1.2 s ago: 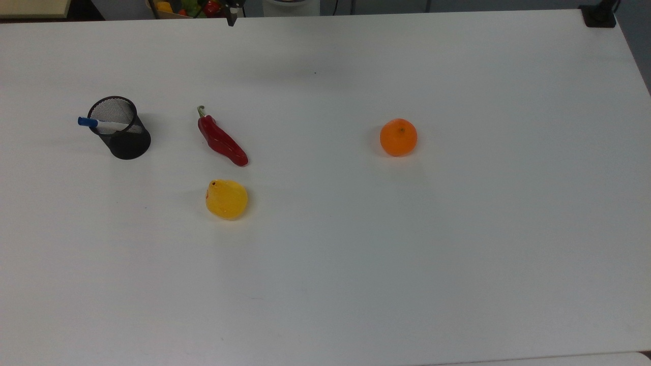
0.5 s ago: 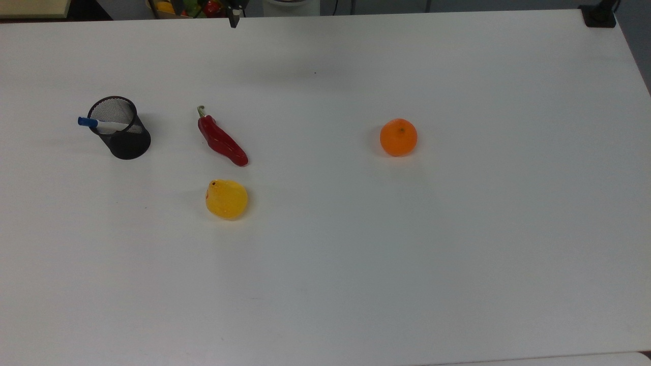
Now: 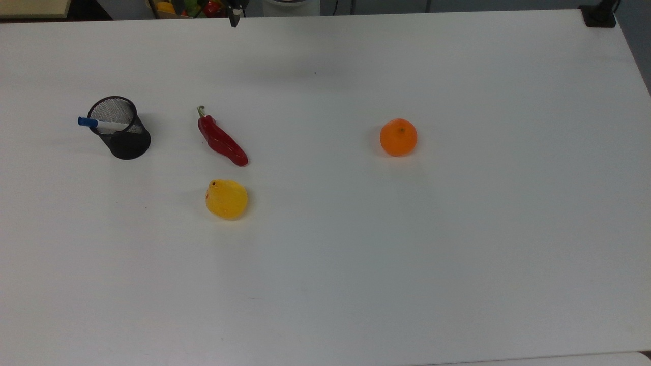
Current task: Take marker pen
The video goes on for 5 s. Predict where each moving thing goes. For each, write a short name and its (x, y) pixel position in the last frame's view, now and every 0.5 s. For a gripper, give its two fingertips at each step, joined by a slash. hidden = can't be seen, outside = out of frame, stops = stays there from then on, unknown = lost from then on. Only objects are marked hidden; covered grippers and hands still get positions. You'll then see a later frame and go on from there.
gripper: (184, 16)/(233, 26) (186, 14)/(235, 24) (185, 14)/(234, 24) (178, 15)/(226, 26) (157, 5)/(206, 17) (105, 28)/(150, 45) (78, 83)/(114, 104) (79, 114)/(104, 135) (79, 123)/(101, 144) (85, 136)/(100, 151) (87, 142)/(92, 147)

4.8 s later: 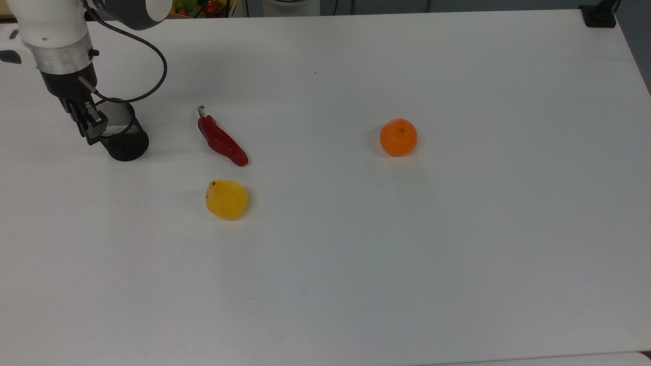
white marker with blue cap: (107, 129) (104, 127) (73, 95) (98, 65) (187, 56) (235, 59) hidden hidden hidden (294, 111) (294, 111)
gripper: (88, 142)/(94, 148) (81, 139)/(86, 145) (34, 94)/(39, 100) (53, 62)/(59, 67) (161, 67)/(169, 71) (224, 80)/(234, 83) (268, 108)/(278, 110) (290, 122)/(300, 123) (293, 128)/(303, 129) (287, 129)/(308, 131) (267, 123)/(311, 128)

